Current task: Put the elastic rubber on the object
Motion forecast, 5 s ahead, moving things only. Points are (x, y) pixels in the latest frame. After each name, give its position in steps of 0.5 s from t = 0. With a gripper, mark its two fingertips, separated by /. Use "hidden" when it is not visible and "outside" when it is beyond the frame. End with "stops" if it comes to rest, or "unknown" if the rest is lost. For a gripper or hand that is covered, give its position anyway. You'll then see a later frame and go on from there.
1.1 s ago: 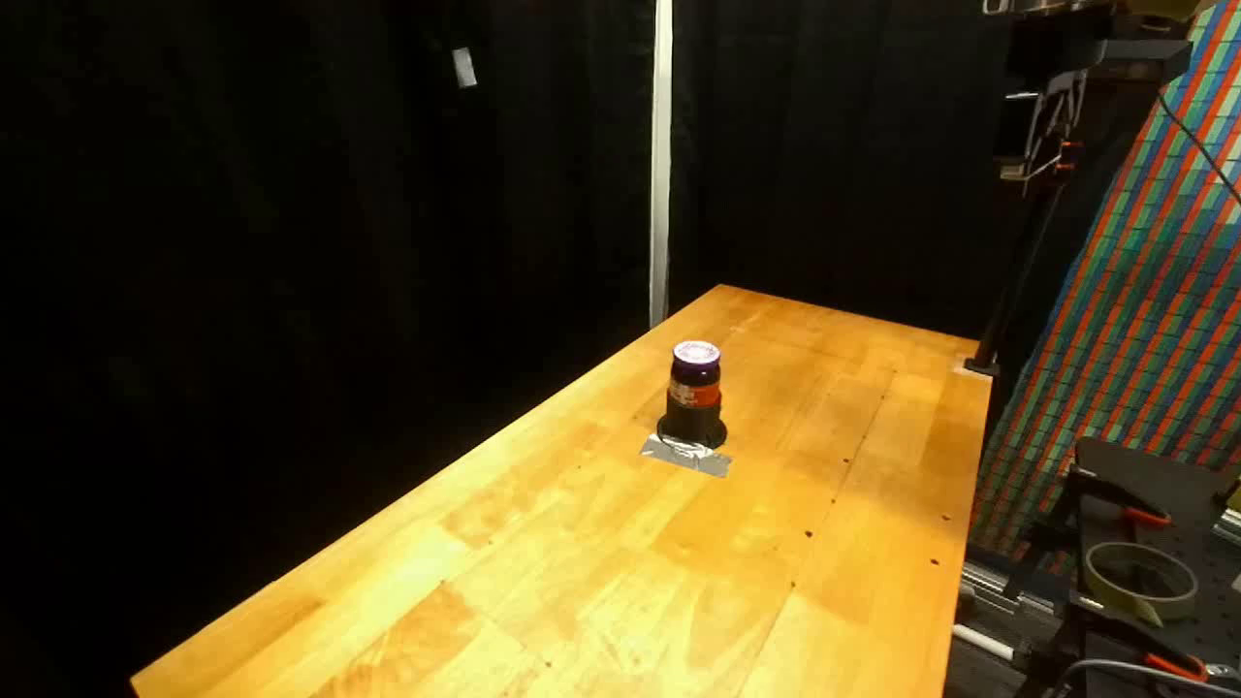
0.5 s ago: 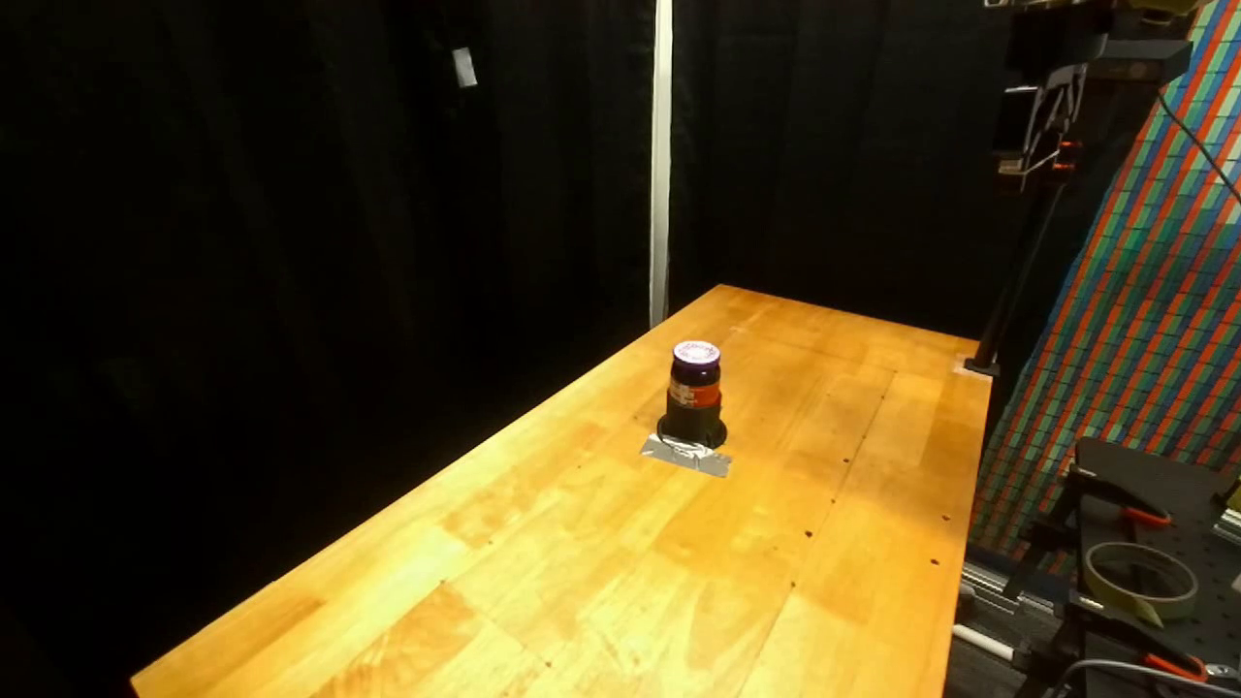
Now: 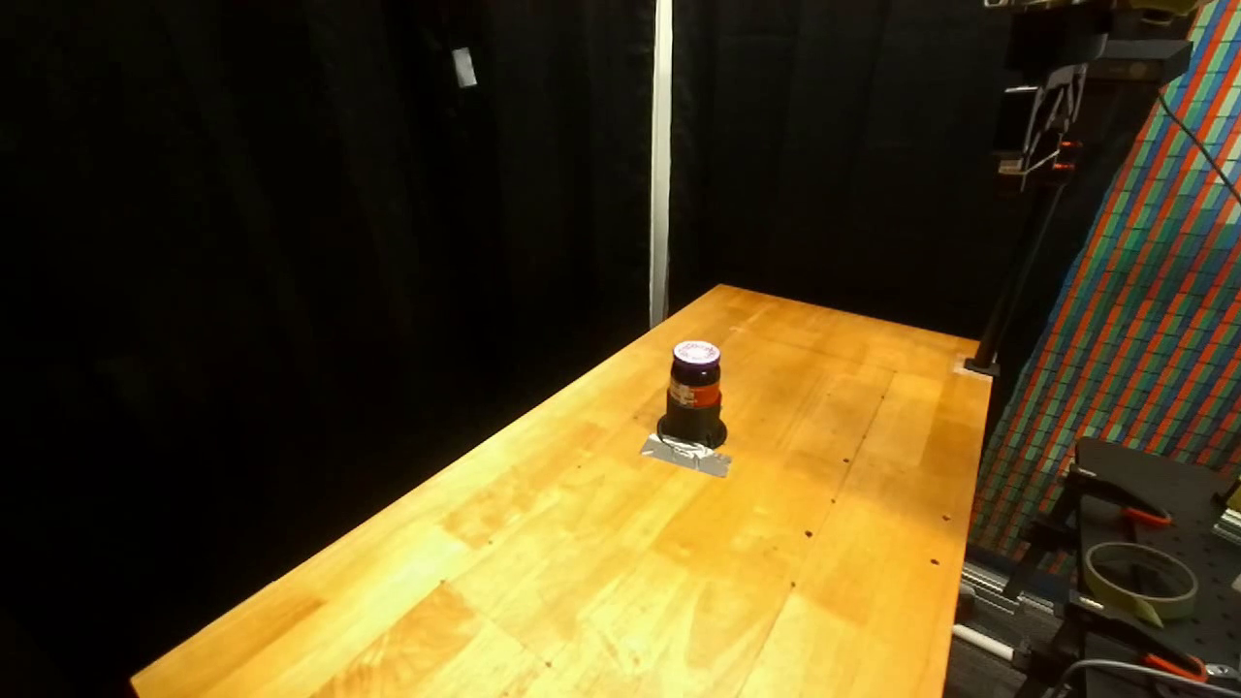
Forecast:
thin rubber band: (1028, 165) (1028, 165) (1028, 165) (999, 176) (918, 209) (808, 257) (697, 304) (684, 330) (691, 346) (704, 354) (715, 365)
gripper: (1040, 168)/(1010, 190) (1040, 168)/(1010, 190) (1040, 168)/(1010, 190) (1036, 171)/(1006, 193) (891, 235)/(862, 256) (739, 286)/(696, 303) (704, 310)/(662, 328) (707, 335)/(665, 355) (707, 350)/(665, 370) (716, 356)/(675, 377) (745, 367)/(710, 389)

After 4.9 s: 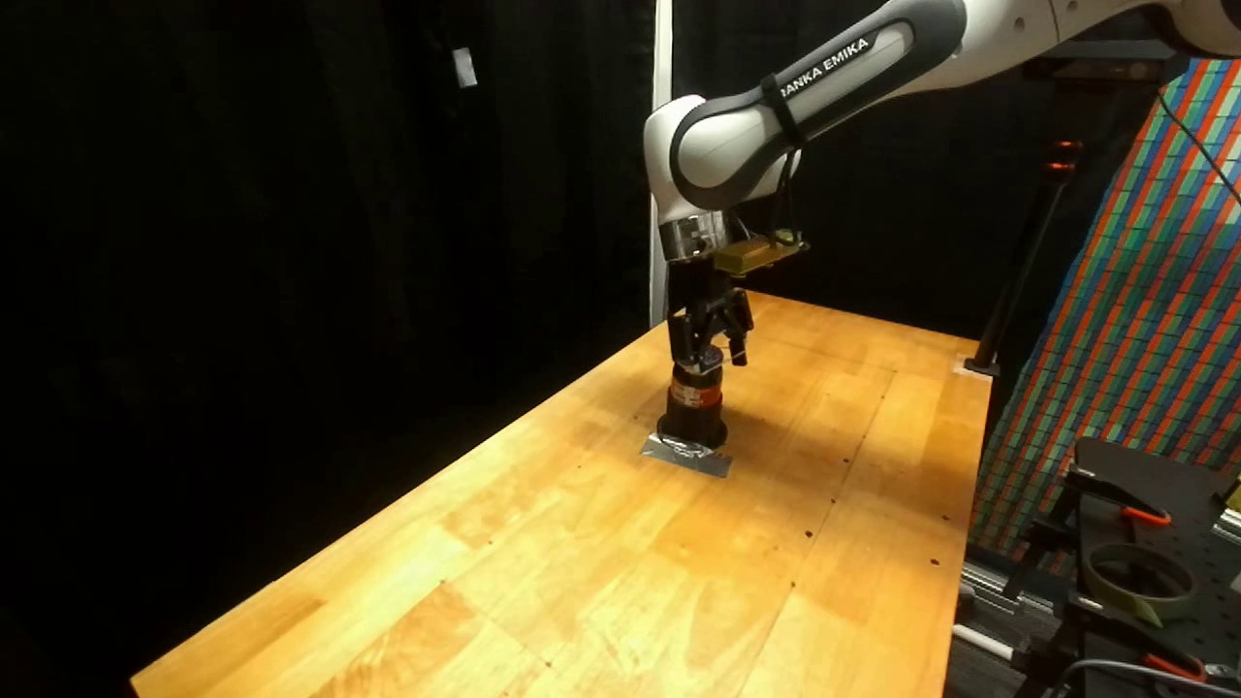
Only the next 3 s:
gripper: (740, 364)/(704, 387) (743, 380)/(714, 398) (747, 392)/(738, 398) (757, 393)/(753, 395) (748, 384)/(744, 386) (733, 369)/(729, 370) (742, 362)/(738, 363)

